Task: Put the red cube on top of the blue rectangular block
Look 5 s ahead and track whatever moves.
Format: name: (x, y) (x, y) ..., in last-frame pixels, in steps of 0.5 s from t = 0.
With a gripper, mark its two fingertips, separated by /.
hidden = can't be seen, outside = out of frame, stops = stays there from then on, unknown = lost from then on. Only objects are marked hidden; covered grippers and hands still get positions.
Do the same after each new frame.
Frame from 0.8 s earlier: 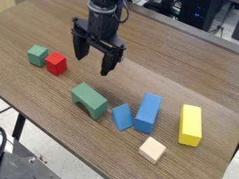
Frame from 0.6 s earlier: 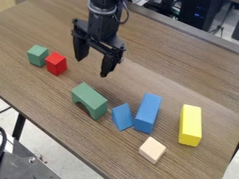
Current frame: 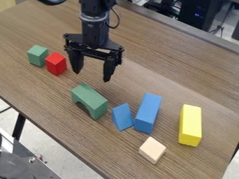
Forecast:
red cube: (56, 64) (56, 64) (56, 64) (56, 64) (56, 64) (57, 61) (56, 59) (54, 60) (77, 70) (108, 82) (138, 95)
black robot gripper: (77, 73)/(106, 81) (65, 67)/(96, 69) (57, 66)/(88, 64) (54, 66)/(84, 62) (50, 68)/(77, 60) (47, 66)/(72, 56) (45, 65)/(69, 55) (44, 68)/(66, 60) (68, 74)/(88, 74) (98, 82)/(116, 91) (128, 90)/(144, 109)

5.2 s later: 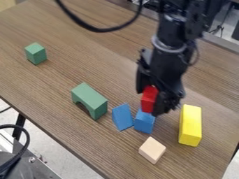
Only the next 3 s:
red cube: (150, 99) (156, 103) (149, 96) (141, 93) (143, 96) (144, 98) (145, 100)
black robot gripper: (140, 93)/(156, 115) (146, 96)/(160, 118) (139, 89)/(154, 111) (131, 87)/(146, 108) (132, 88)/(147, 111) (133, 90)/(149, 115) (134, 91)/(149, 117)

